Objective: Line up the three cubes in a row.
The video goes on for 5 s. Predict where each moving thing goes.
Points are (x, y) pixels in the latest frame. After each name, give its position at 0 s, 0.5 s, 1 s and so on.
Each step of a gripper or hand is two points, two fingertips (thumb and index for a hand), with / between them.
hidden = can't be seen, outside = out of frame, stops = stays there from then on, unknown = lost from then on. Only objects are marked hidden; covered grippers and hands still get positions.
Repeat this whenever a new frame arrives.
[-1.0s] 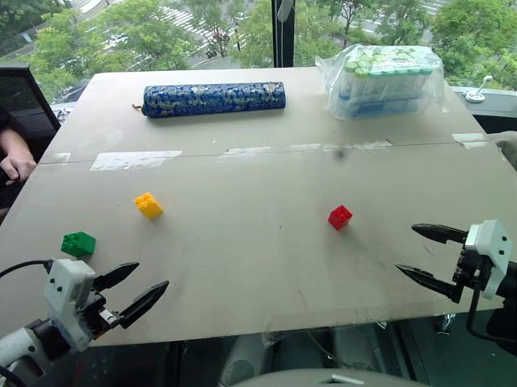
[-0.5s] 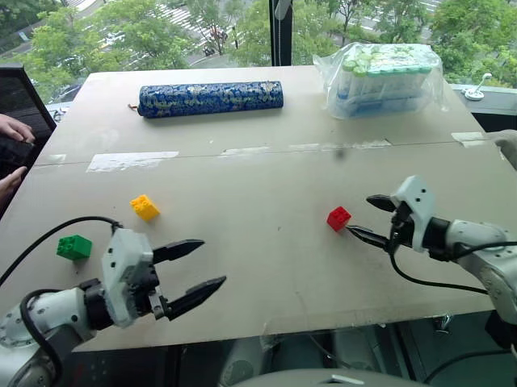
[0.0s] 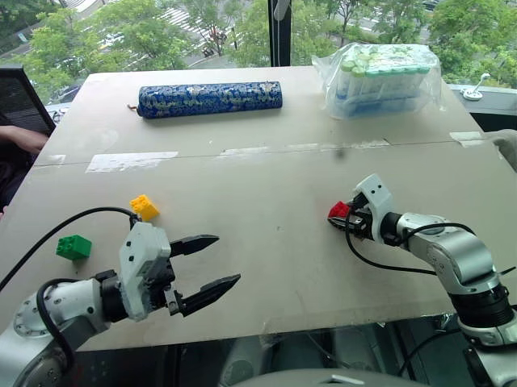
red toy block: (339, 214) (318, 195) (300, 201) stops
green toy block: (69, 252) (69, 252) (69, 252) (69, 252) (69, 252) (69, 252) (69, 252) (65, 246) (134, 222) (229, 207) (248, 203)
left gripper: (219, 238)/(241, 275) (220, 241)/(242, 279) (215, 245)/(238, 281) (208, 241)/(231, 279) (132, 240)/(169, 260) (41, 240)/(96, 238) (13, 234)/(78, 236) (46, 242)/(74, 239) (125, 218)/(141, 221) (226, 197)/(233, 211) (248, 189)/(251, 210)
right gripper: (343, 205)/(327, 219) (318, 186)/(309, 207) (298, 190)/(293, 212) (296, 191)/(292, 214) (299, 187)/(296, 221) (302, 181)/(300, 229) (303, 192)/(305, 246) (304, 188)/(303, 241) (321, 189)/(316, 238) (348, 192)/(335, 234) (354, 196)/(341, 236)
human hand on the right: (37, 152)/(46, 151) outside (8, 189)/(16, 185) (6, 189)/(14, 185) (14, 178)/(22, 173) (20, 172)/(28, 168) (23, 160)/(31, 158) outside outside outside outside

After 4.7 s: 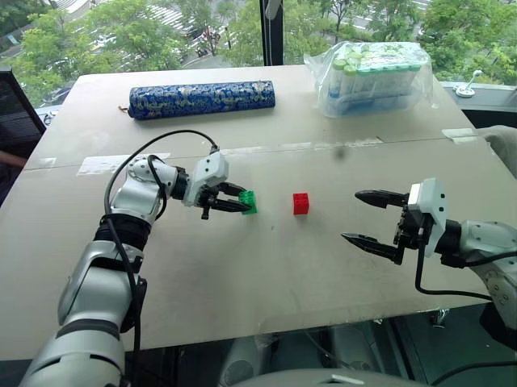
yellow toy block: hidden hidden hidden (139, 210) (139, 210) (150, 207) (176, 200) (206, 206) (213, 208) stops
left gripper: (246, 191)/(251, 208) (249, 187)/(251, 211) (251, 184)/(251, 213) (203, 183)/(216, 205) (153, 190)/(183, 197) (138, 192)/(170, 195) (172, 188)/(189, 200) (207, 194)/(214, 211) (216, 196)/(221, 212) (211, 191)/(216, 215) (208, 187)/(211, 218)
right gripper: (355, 194)/(341, 235) (354, 197)/(341, 238) (354, 199)/(340, 240) (348, 196)/(336, 238) (338, 195)/(329, 237) (332, 194)/(325, 236) (332, 195)/(323, 237) (335, 200)/(323, 243) (340, 201)/(326, 244) (343, 200)/(328, 243) (344, 200)/(330, 242)

